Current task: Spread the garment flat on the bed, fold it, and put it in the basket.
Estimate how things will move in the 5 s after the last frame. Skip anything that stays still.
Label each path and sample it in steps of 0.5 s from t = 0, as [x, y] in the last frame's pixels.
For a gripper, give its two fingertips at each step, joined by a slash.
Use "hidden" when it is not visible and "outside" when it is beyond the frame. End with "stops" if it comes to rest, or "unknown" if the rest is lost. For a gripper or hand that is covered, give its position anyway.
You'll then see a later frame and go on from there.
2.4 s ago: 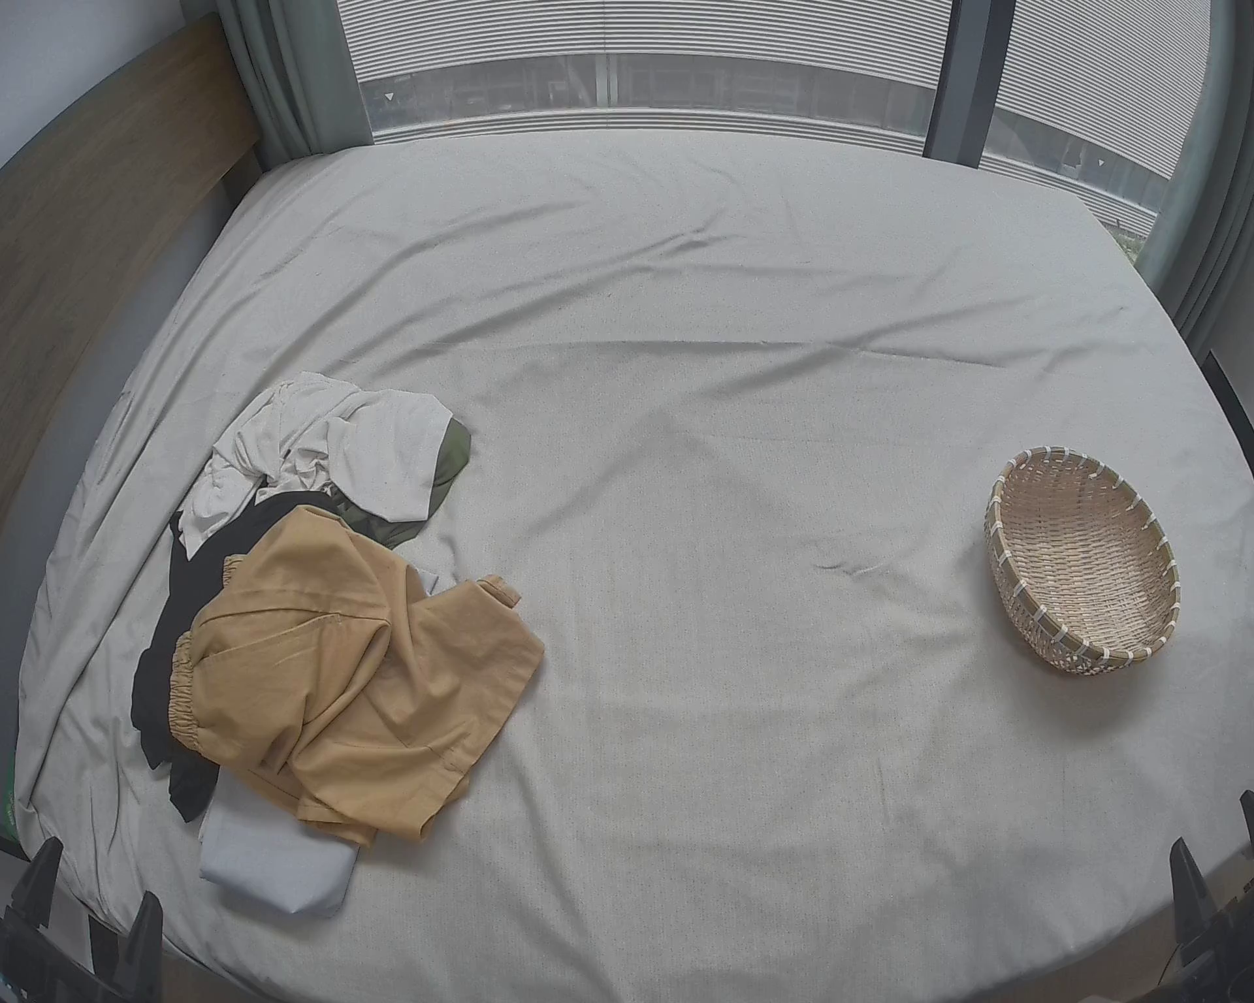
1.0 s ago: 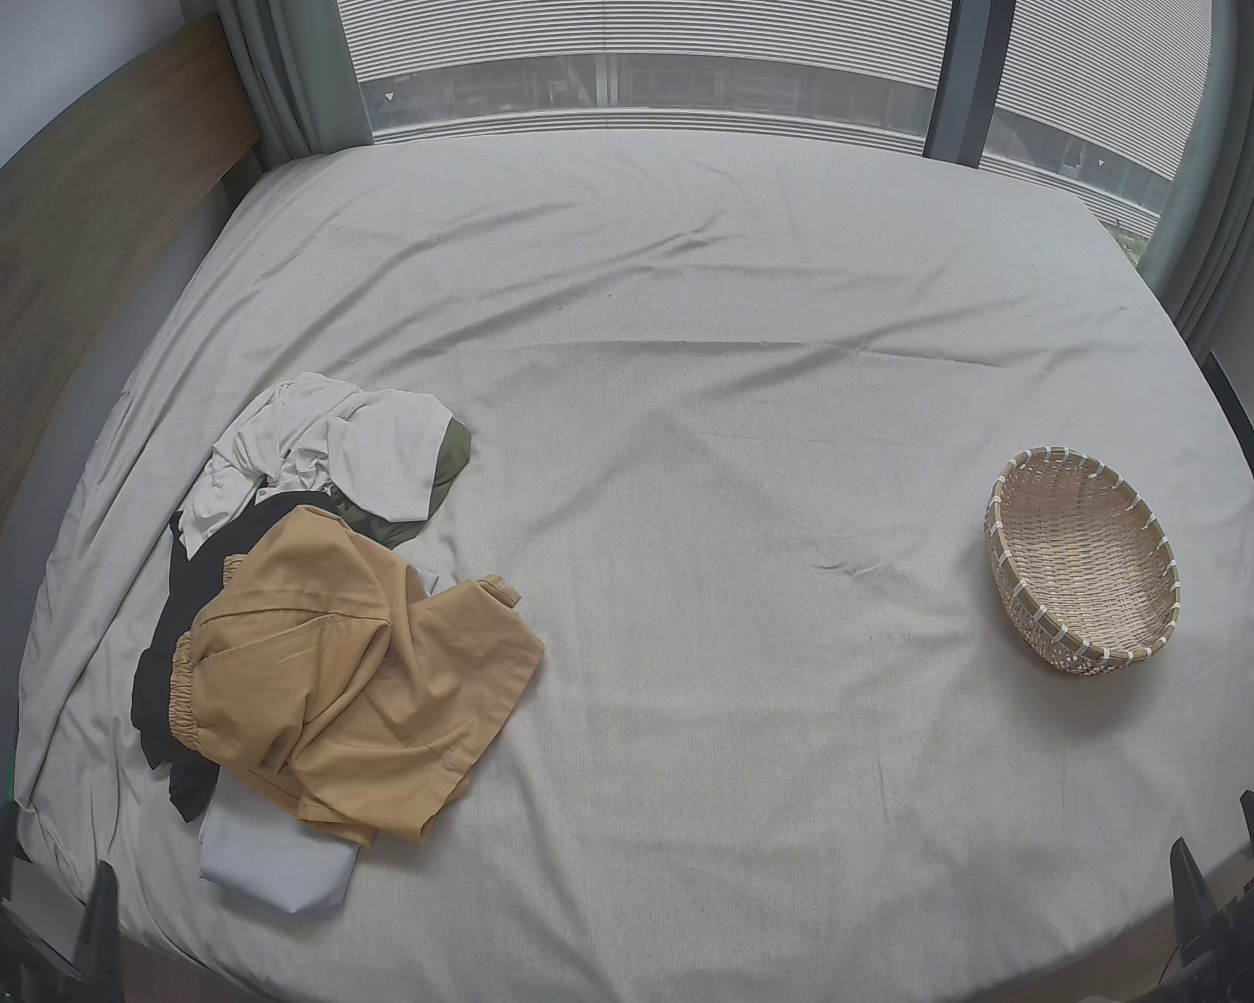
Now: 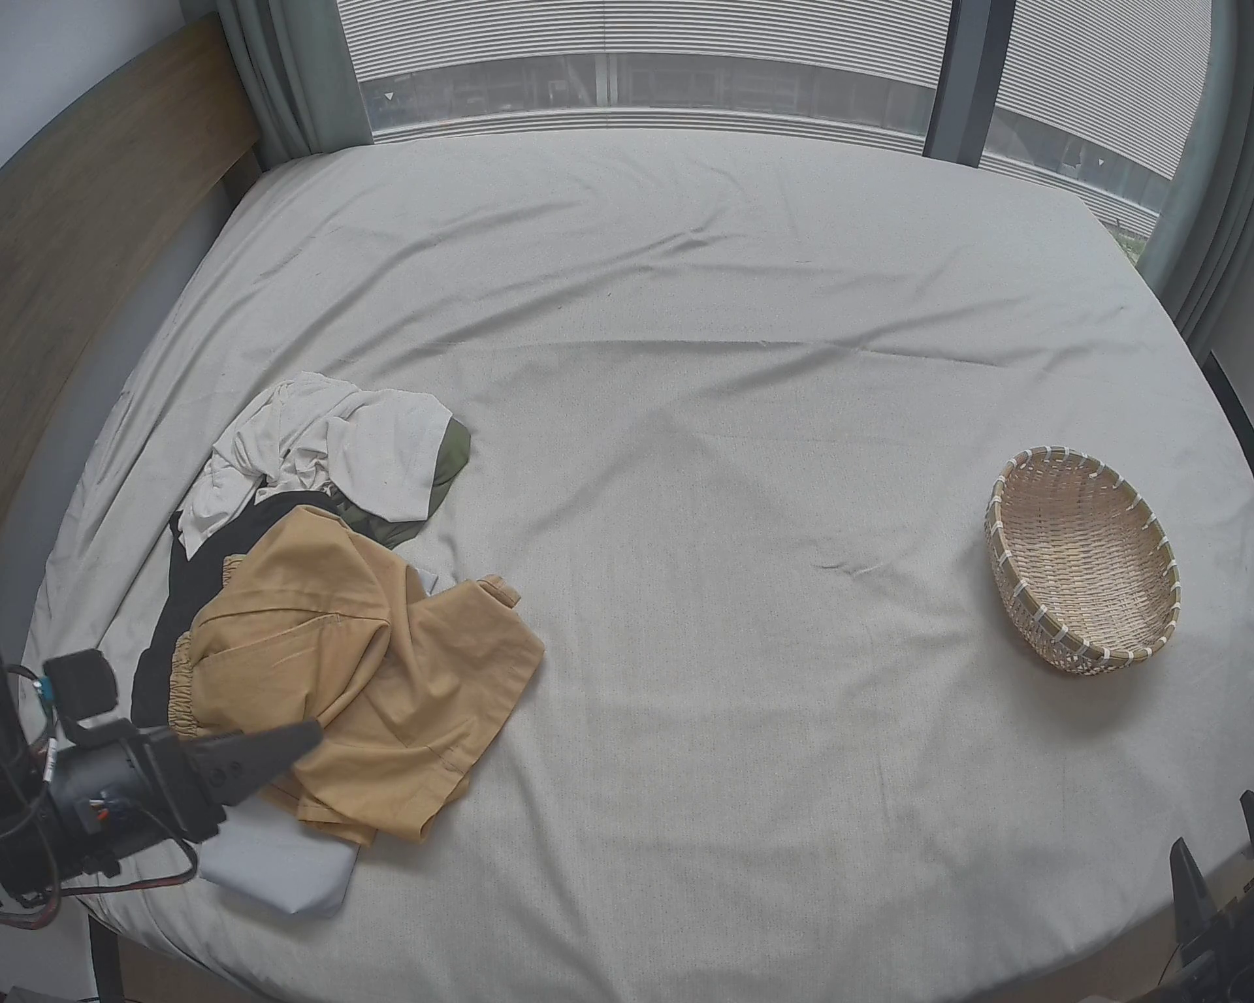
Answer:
tan drawstring shorts: [349, 674] [349, 674] [349, 674] [349, 674] [349, 674] [351, 672] [373, 677] [418, 679] [501, 685] [587, 704] [673, 723]
robot's left gripper: [254, 744]/[327, 737] [327, 798]/[406, 787] [352, 837]/[430, 819] [378, 827]/[455, 809] [393, 812]/[466, 786] [406, 783]/[468, 757] [460, 781]/[464, 779] [611, 752]/[616, 751] [737, 734]/[742, 734] [853, 708]/[859, 708] [927, 699]/[933, 699]

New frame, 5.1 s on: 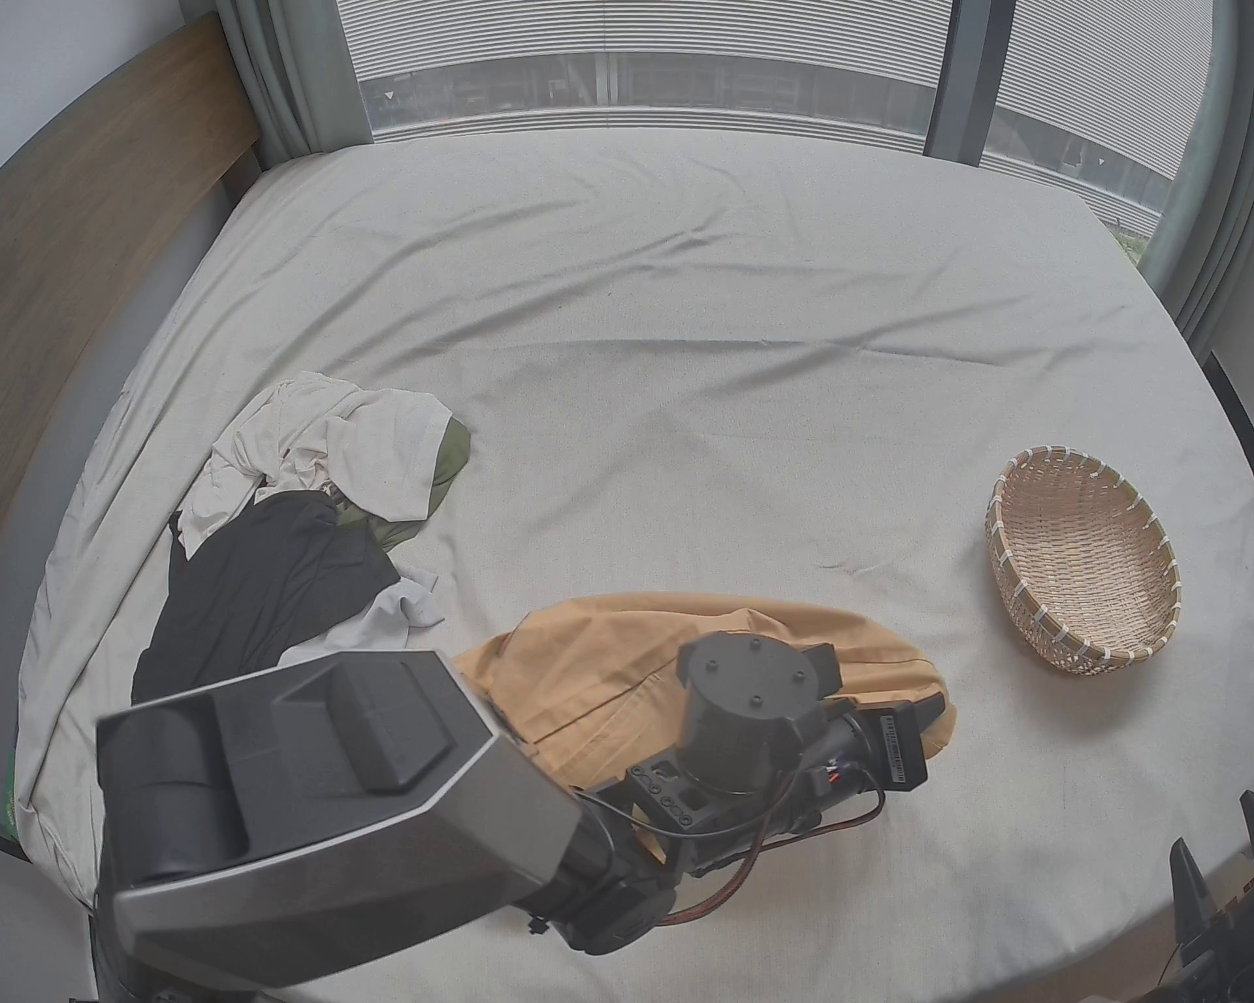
robot's left gripper: [939, 702]/[946, 701] [886, 735]/[981, 730] [810, 792]/[913, 794] [693, 734]/[794, 733] [531, 737]/[610, 733] [464, 797]/[536, 792] [482, 831]/[557, 827] [499, 769]/[570, 754] [459, 662]/[519, 630] [508, 730]/[576, 711] [522, 734]/[558, 724]

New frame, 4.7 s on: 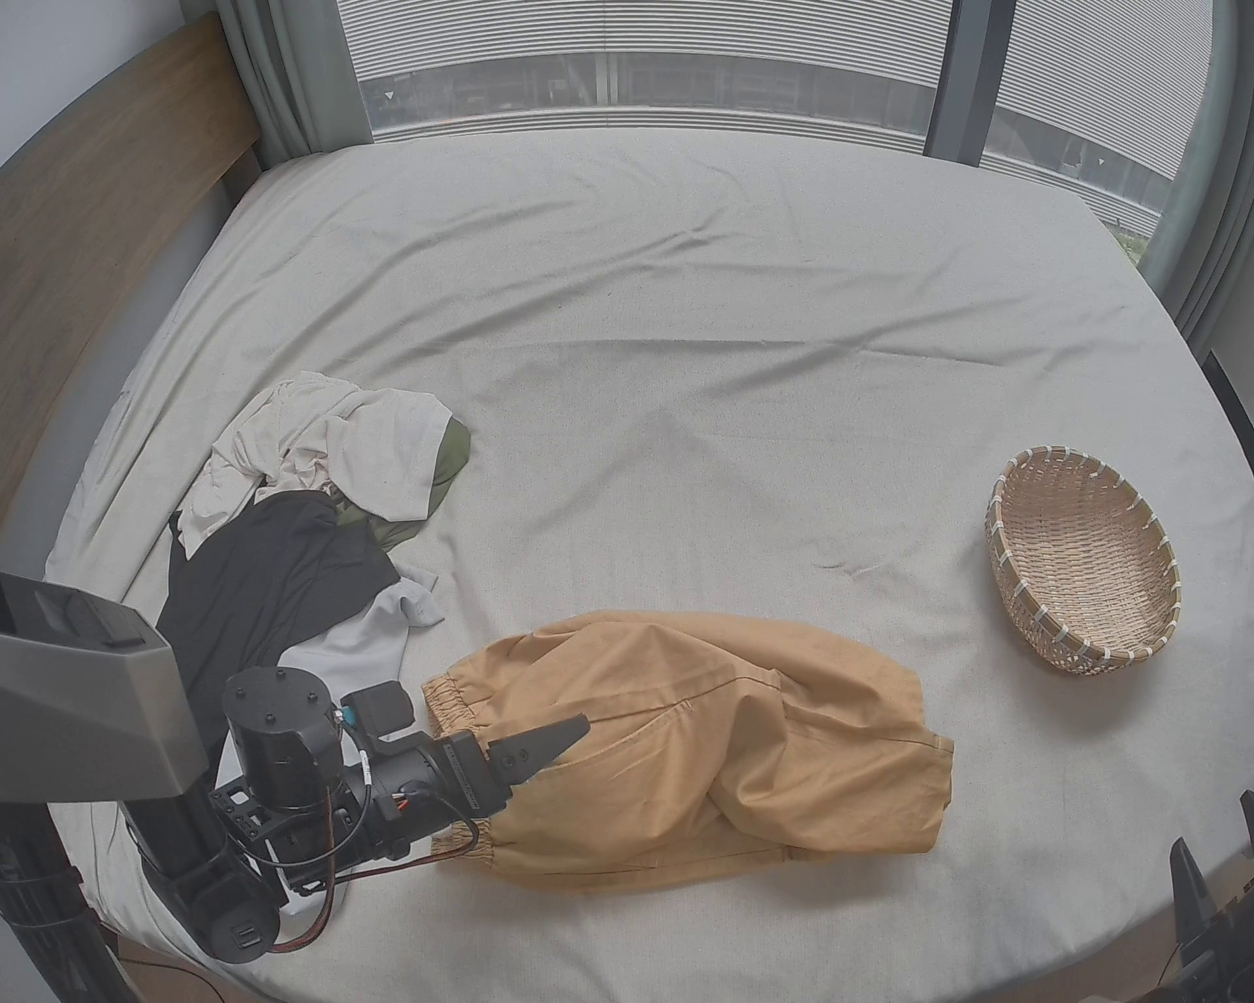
tan drawstring shorts: [684, 750] [682, 749] [680, 749] [680, 752] [680, 752] [667, 738] [658, 731] stops
robot's left gripper: [513, 741]/[584, 724] [536, 706]/[540, 705] [502, 643]/[538, 626] [488, 696]/[555, 672] [515, 691]/[519, 690] [487, 573]/[490, 572] [485, 571]/[488, 570] [476, 581]/[479, 579] [468, 604]/[471, 603] stops
robot's right gripper: [1184, 834]/[1248, 790] [1184, 834]/[1248, 790] [1184, 834]/[1248, 790] [1184, 834]/[1248, 790] [1185, 834]/[1248, 790] [1190, 829]/[1253, 785] [1215, 750]/[1253, 713] [1085, 647]/[1118, 662] [979, 724]/[1036, 727] [929, 764]/[992, 764] [890, 745]/[954, 748]

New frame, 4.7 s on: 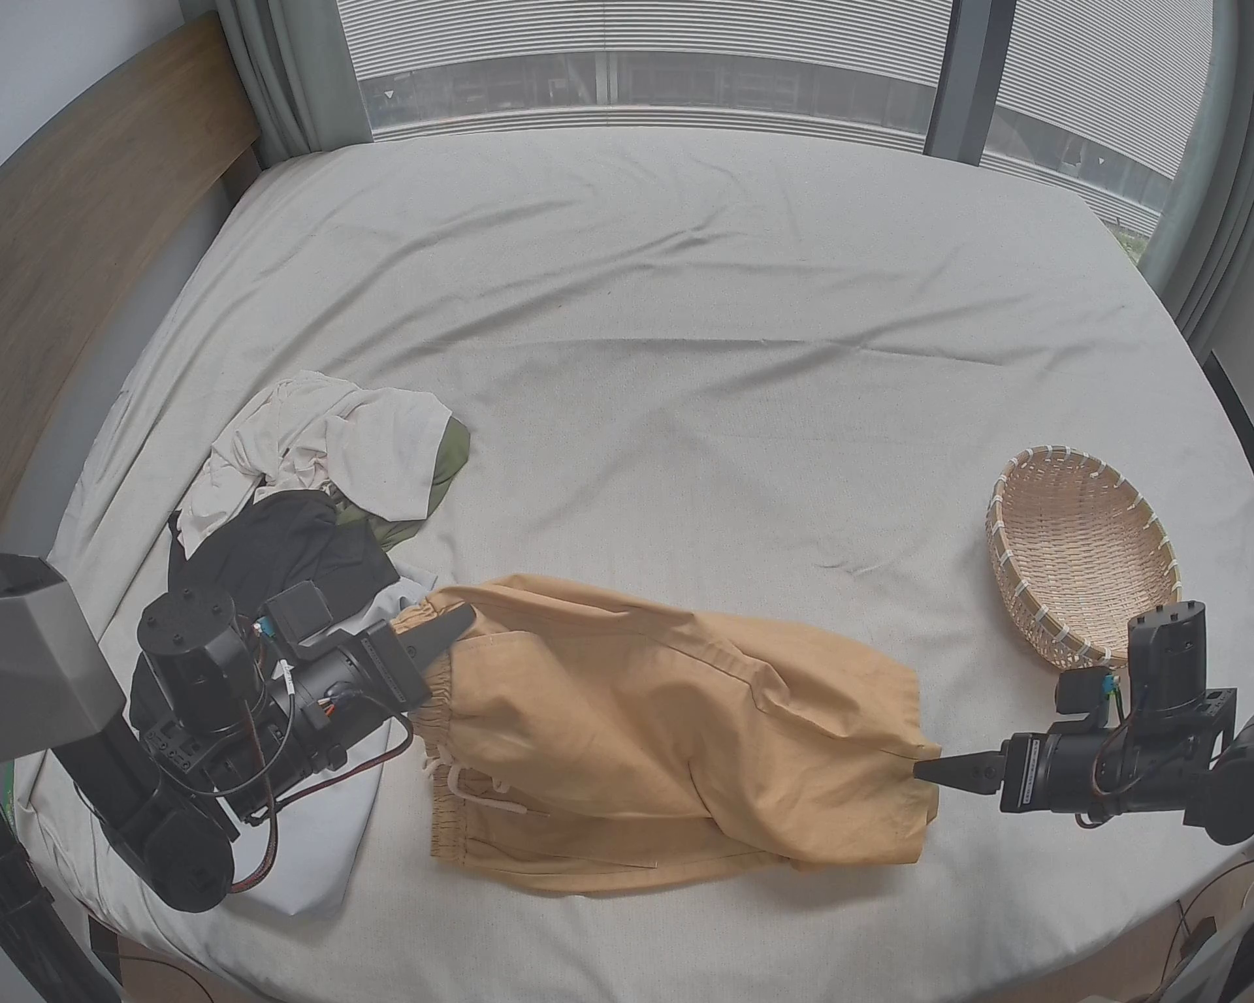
tan drawstring shorts: [656, 739] [656, 739] [651, 736] [649, 735] [648, 734] [652, 731] [651, 731] [651, 731] [659, 701] [665, 666] [670, 627]
robot's left gripper: [466, 613]/[469, 611] [464, 611]/[467, 609] [448, 598]/[451, 596] [449, 601]/[452, 599] [448, 602]/[452, 600] [446, 602]/[449, 600] [445, 603]/[448, 601] [445, 603]/[448, 601] [435, 551]/[438, 549] [408, 472]/[411, 471] [361, 466]/[363, 465]
robot's right gripper: [916, 760]/[980, 760] [867, 732]/[929, 744] [851, 731]/[908, 749] [837, 718]/[885, 740] [843, 761]/[851, 764] [873, 728]/[876, 730] [836, 705]/[880, 727] [857, 711]/[859, 712] [900, 649]/[901, 650] [984, 524]/[984, 526] [1037, 457]/[1038, 459]

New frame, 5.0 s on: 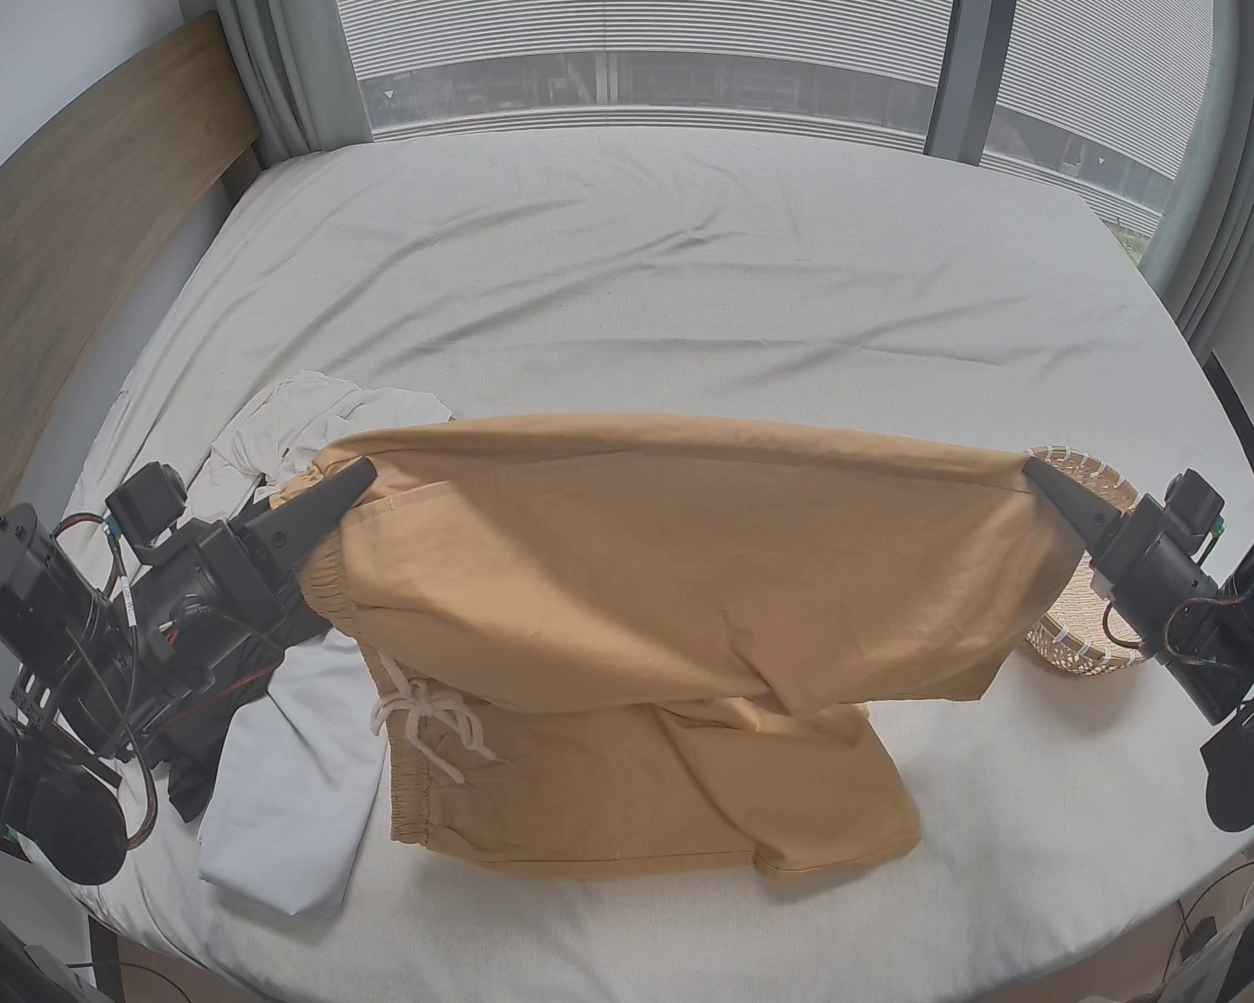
tan drawstring shorts: [670, 627] [664, 617] [662, 588] [660, 590] [653, 610] [646, 630] stops
robot's left gripper: [361, 466]/[363, 465] [350, 442]/[352, 441] [372, 393]/[374, 391] [408, 395]/[410, 392] [439, 397]/[442, 394] [409, 425]/[454, 382] [389, 513]/[440, 475] [389, 576]/[446, 548] [433, 596]/[496, 575] [441, 607]/[505, 588] [437, 607]/[501, 587]
robot's right gripper: [1037, 457]/[1038, 459] [1028, 429]/[1028, 432] [997, 369]/[999, 372] [960, 360]/[961, 362] [923, 351]/[925, 353] [907, 338]/[942, 384] [891, 470]/[931, 509] [880, 624]/[926, 655] [858, 688]/[905, 718] [835, 678]/[876, 720] [853, 696]/[855, 699]

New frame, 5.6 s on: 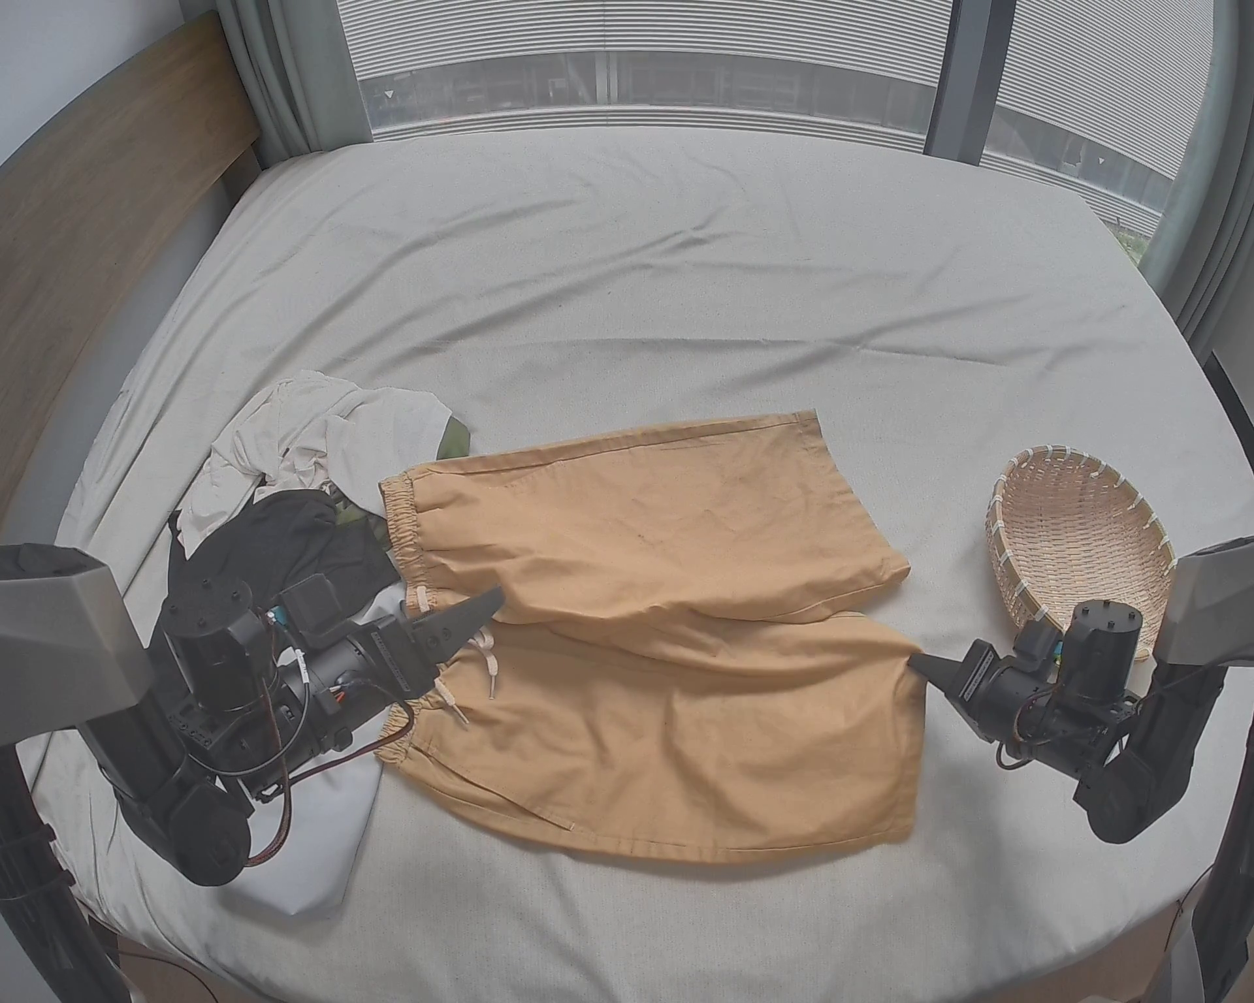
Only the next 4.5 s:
robot's left gripper: [434, 615]/[498, 595] [425, 662]/[488, 642] [384, 710]/[445, 685] [393, 755]/[454, 731] [423, 750]/[434, 745] [416, 748]/[421, 746] [418, 744]/[422, 742] [416, 744]/[421, 743] [407, 756]/[412, 755] [388, 802]/[393, 802]
robot's right gripper: [919, 650]/[921, 652] [935, 617]/[942, 625] [913, 601]/[955, 641] [918, 593]/[958, 634] [921, 601]/[962, 640] [904, 739]/[961, 753] [886, 800]/[949, 809] [913, 801]/[917, 801] [927, 789]/[931, 790] [916, 838]/[920, 838]

